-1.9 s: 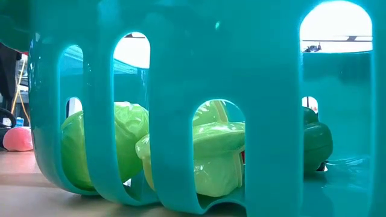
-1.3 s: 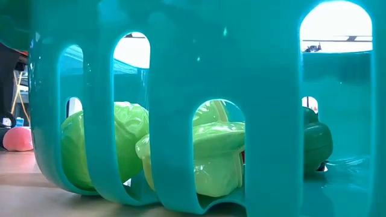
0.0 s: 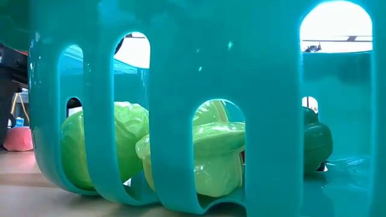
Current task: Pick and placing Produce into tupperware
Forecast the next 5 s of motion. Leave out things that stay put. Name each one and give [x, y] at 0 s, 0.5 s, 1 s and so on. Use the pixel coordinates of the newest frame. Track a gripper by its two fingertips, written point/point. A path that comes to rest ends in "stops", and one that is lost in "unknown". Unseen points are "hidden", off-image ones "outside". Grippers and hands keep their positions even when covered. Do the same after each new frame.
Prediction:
pink toy peach: [19, 139] [19, 139] [19, 139] [18, 139] [17, 139] [21, 115] hidden hidden hidden hidden hidden
black robot gripper: [1, 145]/[6, 139] [4, 145]/[10, 140] [5, 146]/[10, 141] [5, 146]/[11, 142] [5, 146]/[10, 142] [17, 121]/[21, 118] outside outside outside outside outside

